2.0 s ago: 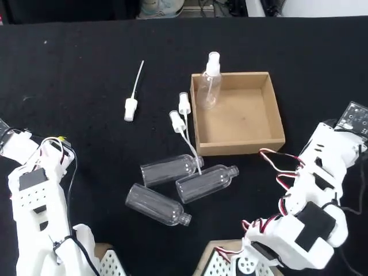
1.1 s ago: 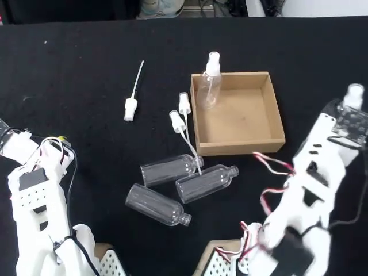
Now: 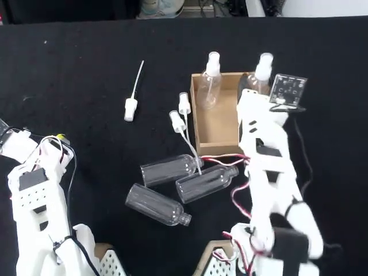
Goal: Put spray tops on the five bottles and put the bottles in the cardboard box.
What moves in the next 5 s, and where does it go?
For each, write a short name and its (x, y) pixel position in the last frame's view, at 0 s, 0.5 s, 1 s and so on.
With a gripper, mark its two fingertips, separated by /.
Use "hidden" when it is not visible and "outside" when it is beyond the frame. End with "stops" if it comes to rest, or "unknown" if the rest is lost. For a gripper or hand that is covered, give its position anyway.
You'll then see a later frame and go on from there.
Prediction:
clear bottle with white spray top: (259, 83) (254, 79) (239, 77) (238, 76) (238, 74) (239, 76) (239, 79) stops
right gripper: (245, 76)/(269, 82) (241, 71)/(265, 76) (227, 69)/(251, 72) (225, 68)/(250, 71) (226, 67)/(250, 71) (227, 69)/(253, 72) (226, 75)/(253, 77) (226, 77)/(254, 79) (228, 80)/(254, 83) (228, 102)/(251, 101) (222, 104)/(239, 102)

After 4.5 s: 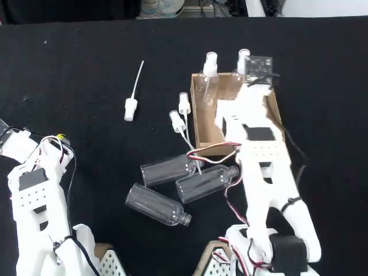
right gripper: (228, 102)/(251, 101) (222, 104)/(239, 102) (215, 106)/(228, 103) (213, 104)/(223, 102) (214, 106)/(223, 104) (245, 109)/(253, 108) (252, 105)/(259, 105) (251, 101)/(257, 101) (248, 101)/(254, 101) (244, 99)/(251, 99) (240, 99)/(247, 99)

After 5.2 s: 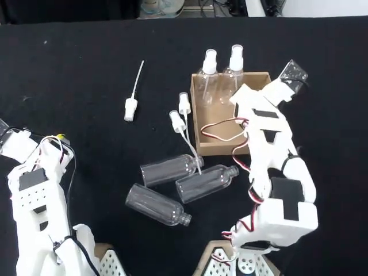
clear uncapped bottle: (171, 170) (171, 170) (171, 170) (171, 170) (171, 170) (171, 172) (164, 142) (249, 152) (333, 162) (333, 166) (333, 165)
left gripper: (70, 155)/(65, 150) (70, 155)/(65, 150) (70, 155)/(65, 150) (68, 155)/(63, 150) (62, 156)/(56, 151) stops
right gripper: (239, 98)/(245, 98) (253, 103)/(260, 103) (208, 141)/(217, 136) (179, 176)/(183, 158) (168, 187)/(167, 160) (163, 186)/(163, 162) (157, 152)/(164, 129) (240, 156)/(254, 141) (324, 161)/(344, 154) (323, 158)/(345, 155) (323, 151)/(346, 151)

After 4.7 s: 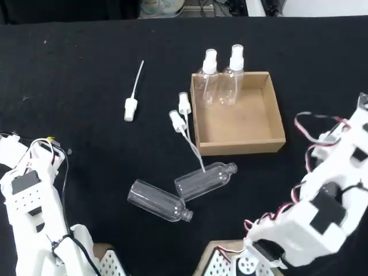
clear uncapped bottle: (333, 167) (333, 164) (329, 163) (324, 163) (324, 161) (326, 159) (319, 156) (303, 150) (299, 149) (303, 151) (306, 157)
right gripper: (323, 156)/(345, 156) (324, 147)/(347, 147) (328, 150)/(349, 150) (332, 153)/(350, 153) (336, 154)/(352, 155) (340, 154)/(353, 158) (339, 160)/(348, 162) (319, 154)/(327, 156) (316, 135)/(326, 131) (317, 132)/(328, 127) (323, 137)/(333, 134)

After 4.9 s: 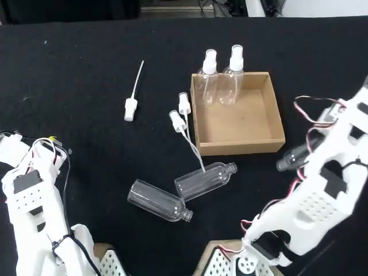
clear uncapped bottle: (306, 154) (304, 169) (306, 164) (308, 163) (308, 163) (308, 163) hidden hidden hidden hidden hidden
right gripper: (319, 132)/(328, 129) (342, 158)/(353, 155) (352, 139)/(364, 136) (327, 146)/(342, 137) (302, 165)/(315, 145) (301, 173)/(313, 151) (312, 170)/(328, 156) (323, 167)/(343, 160) (332, 163)/(354, 161) (338, 158)/(360, 158) (337, 158)/(359, 158)

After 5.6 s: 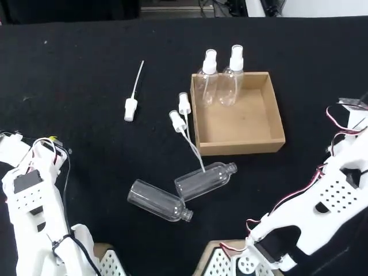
clear uncapped bottle: hidden (357, 163) (355, 142) (353, 116) (347, 122) (346, 128) (347, 136) stops
right gripper: (335, 158)/(358, 158) (345, 152)/(366, 156) (345, 129)/(366, 138) (342, 102)/(363, 115) (336, 108)/(357, 121) (332, 114)/(354, 129) (329, 123)/(356, 141) (330, 124)/(359, 143) (306, 136)/(338, 148) (233, 132)/(262, 133) (139, 116)/(159, 103)

